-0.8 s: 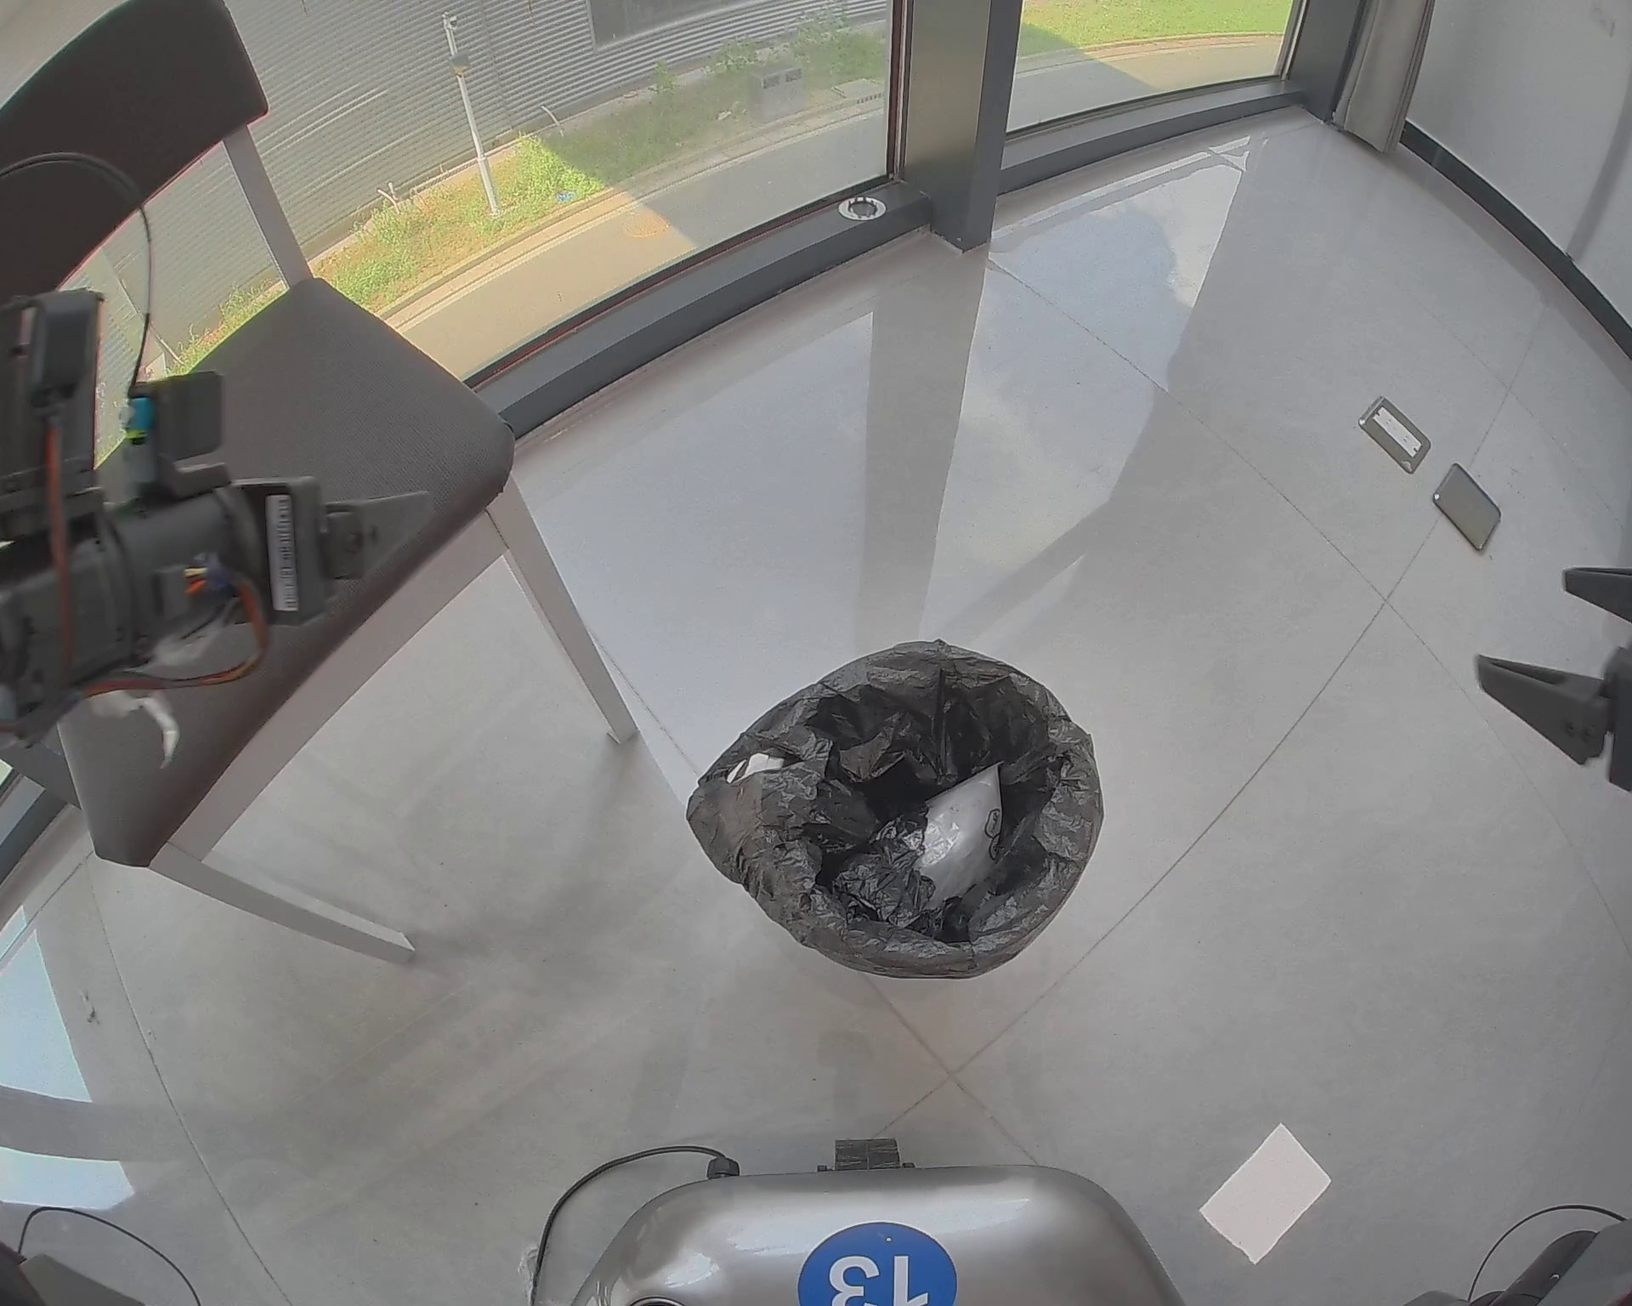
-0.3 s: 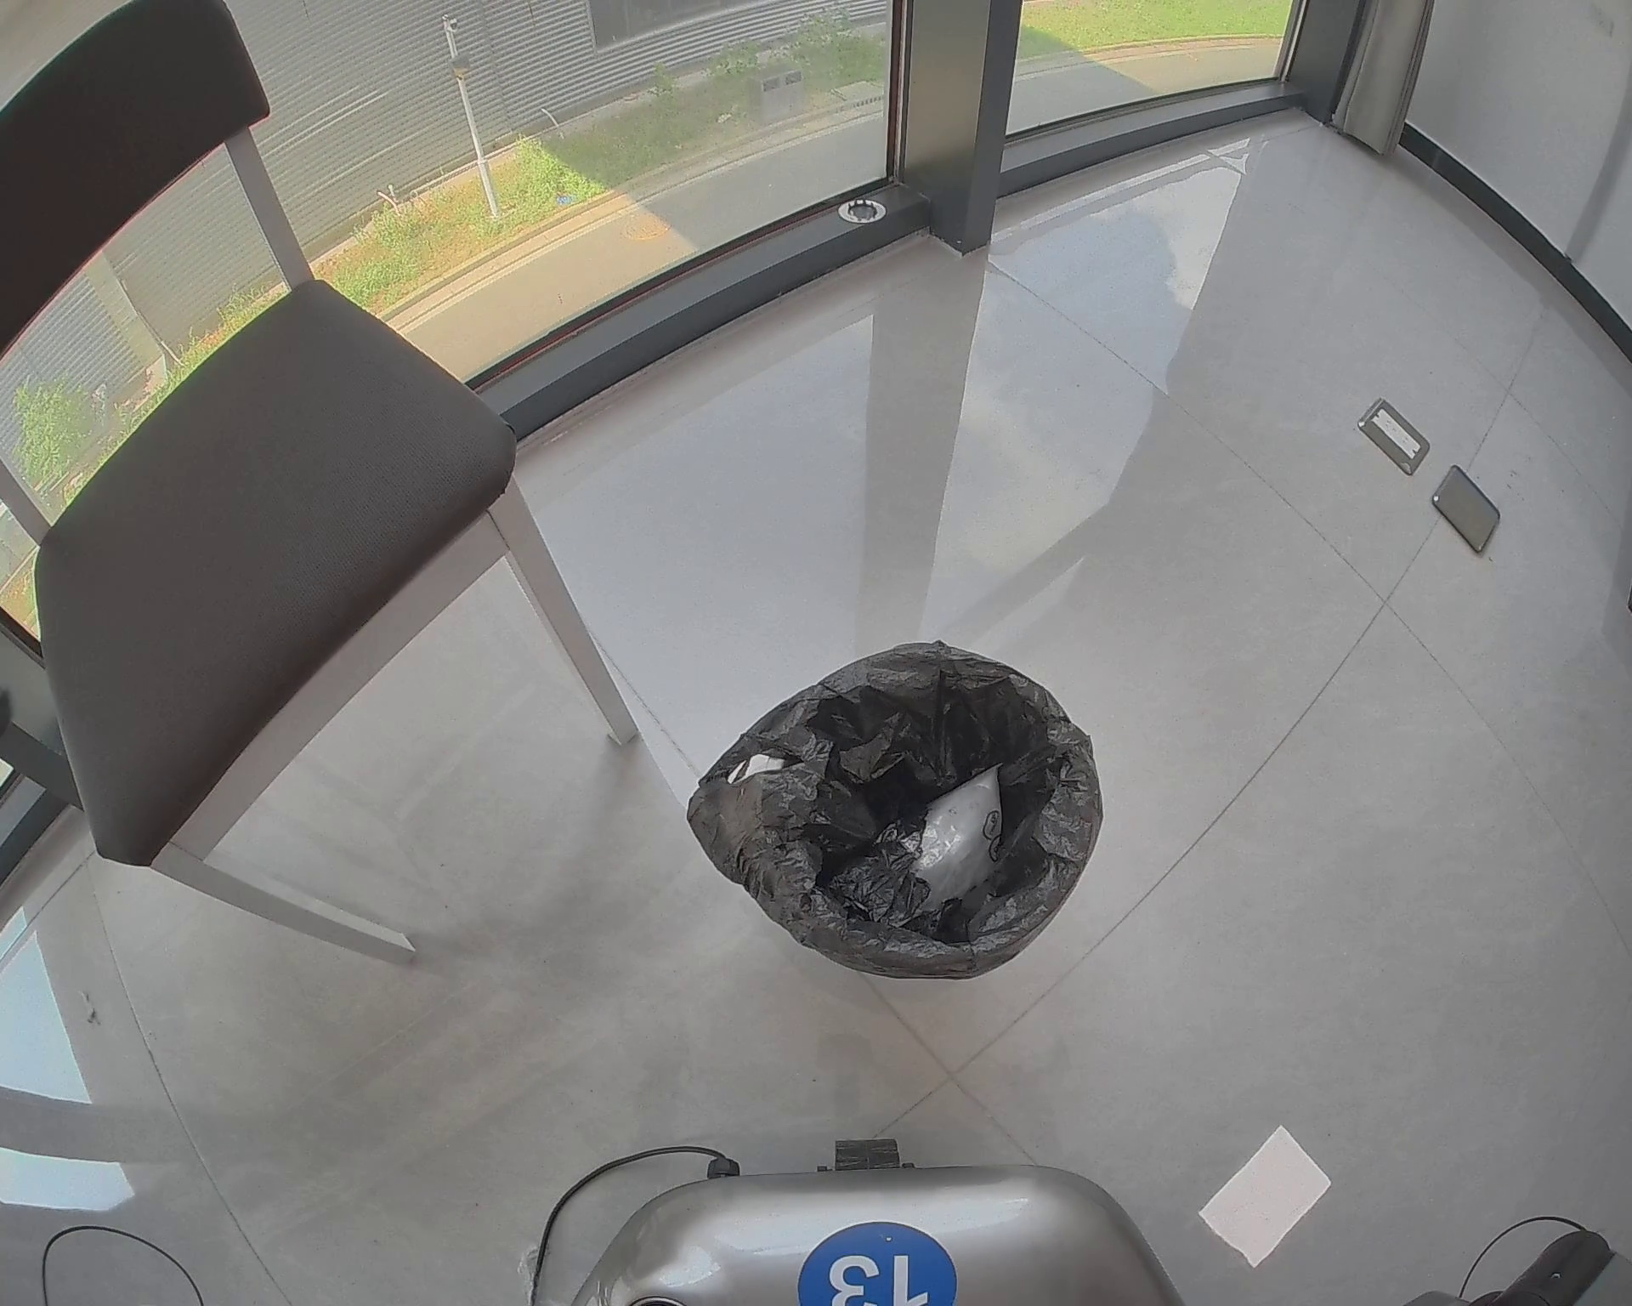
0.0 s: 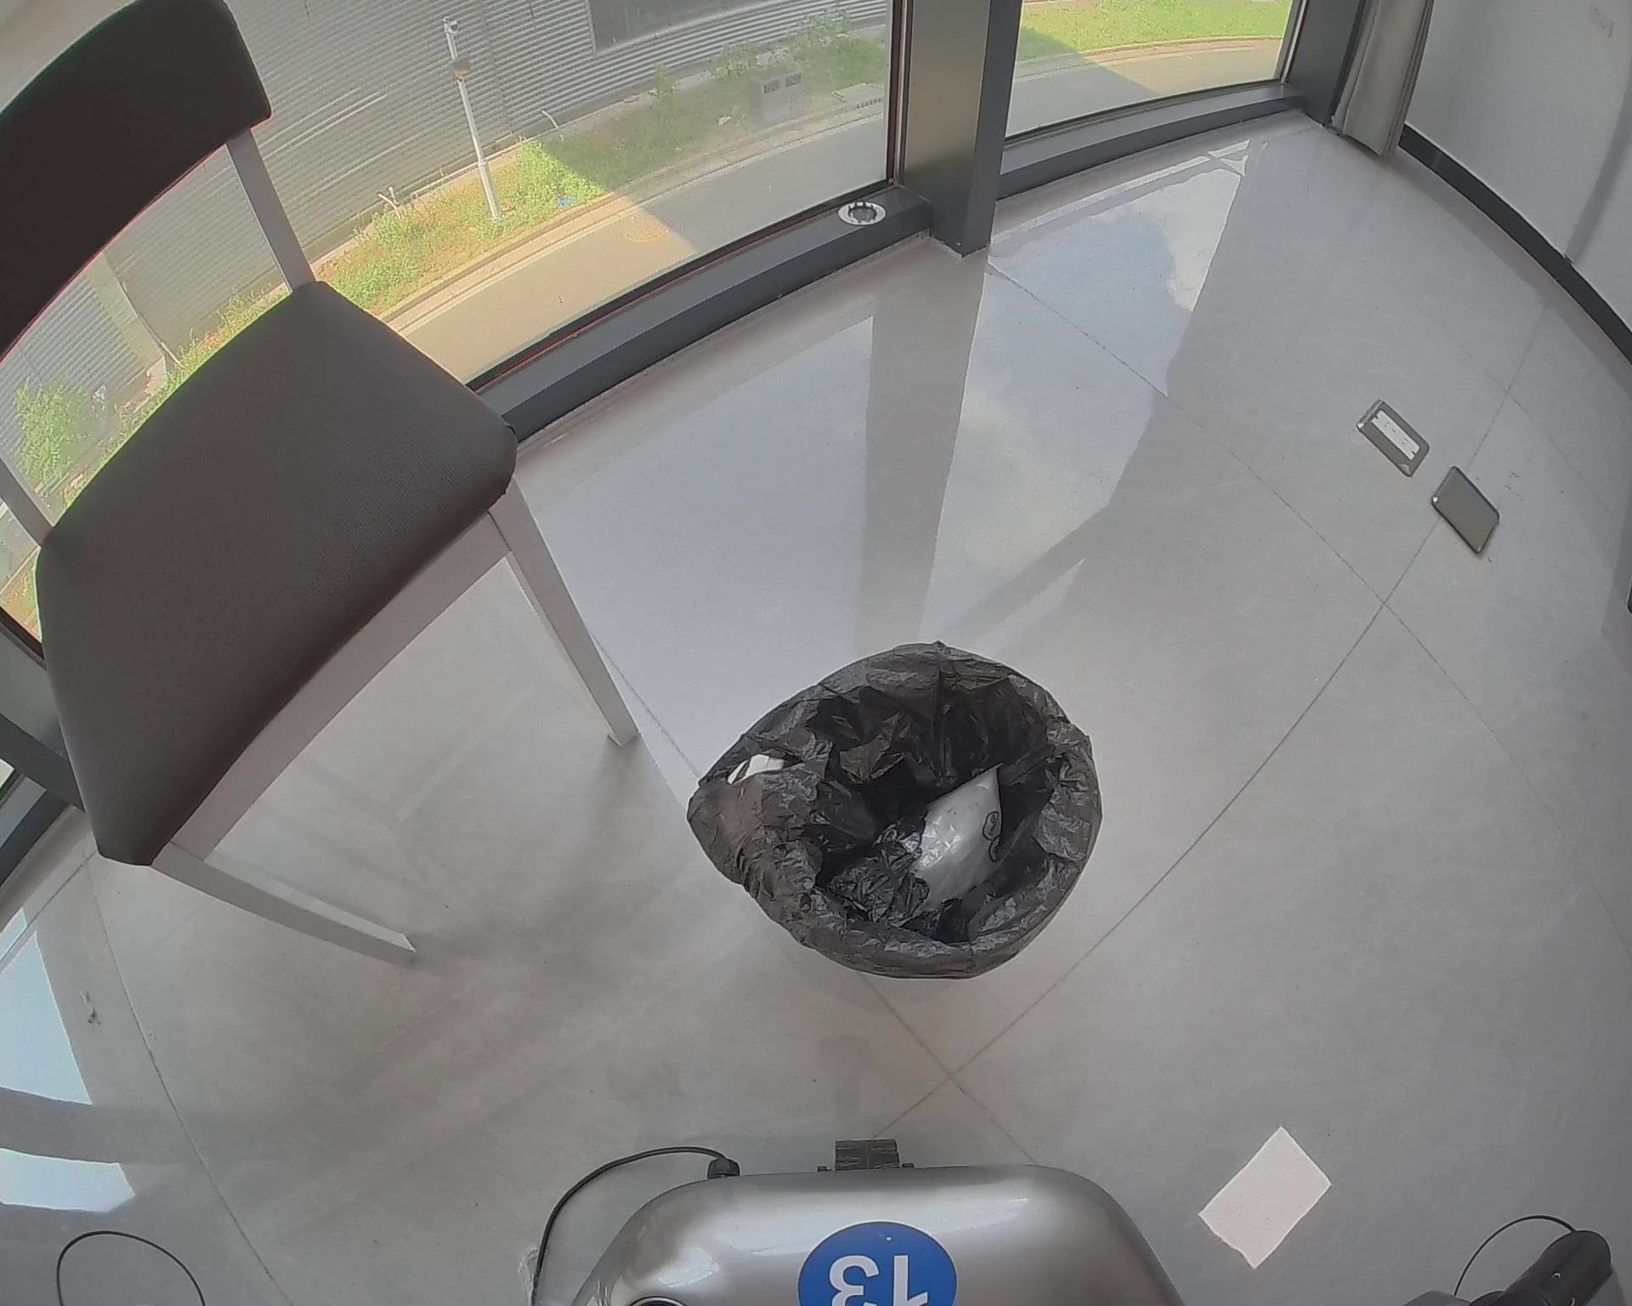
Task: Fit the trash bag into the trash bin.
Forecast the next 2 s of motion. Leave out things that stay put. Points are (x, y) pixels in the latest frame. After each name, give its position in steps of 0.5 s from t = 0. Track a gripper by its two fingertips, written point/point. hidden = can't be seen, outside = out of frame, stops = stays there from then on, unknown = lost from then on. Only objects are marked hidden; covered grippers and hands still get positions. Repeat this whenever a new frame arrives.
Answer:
robot's left gripper: outside outside outside outside/(24, 1066) (37, 1074)/(139, 1115)
robot's right gripper: outside (1627, 1091)/outside (1557, 1085)/outside (1526, 1113)/(1617, 1033) (1527, 1110)/(1615, 1035)

